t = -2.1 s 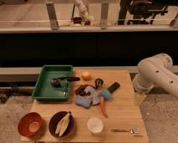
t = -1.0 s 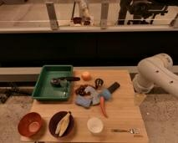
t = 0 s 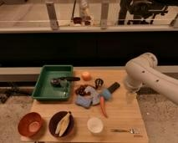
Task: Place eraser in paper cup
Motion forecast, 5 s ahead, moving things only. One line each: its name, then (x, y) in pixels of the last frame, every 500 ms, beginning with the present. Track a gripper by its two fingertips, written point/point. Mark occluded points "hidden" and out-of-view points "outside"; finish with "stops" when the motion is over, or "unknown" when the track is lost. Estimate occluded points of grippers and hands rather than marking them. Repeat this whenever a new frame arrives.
robot gripper: (129, 103)/(126, 95) (127, 102)/(124, 93) (124, 100)/(120, 91) (122, 97)/(118, 89) (122, 96)/(116, 87) (122, 94)/(115, 85) (120, 93)/(113, 85) (115, 95)/(109, 86) (110, 96)/(104, 87) (106, 98)/(100, 88) (105, 98)/(99, 88)

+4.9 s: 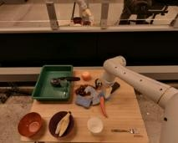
robot gripper: (106, 98)/(100, 88) (102, 98)/(97, 88) (108, 94)/(102, 85) (110, 92)/(103, 83) (110, 92)/(104, 83) (113, 92)/(107, 84) (116, 91)/(110, 83) stops

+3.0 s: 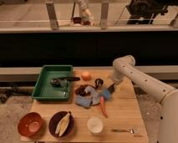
light blue block: (107, 94) (107, 94) (107, 94) (107, 94) (108, 93) (108, 93) (108, 93) (108, 93) stops

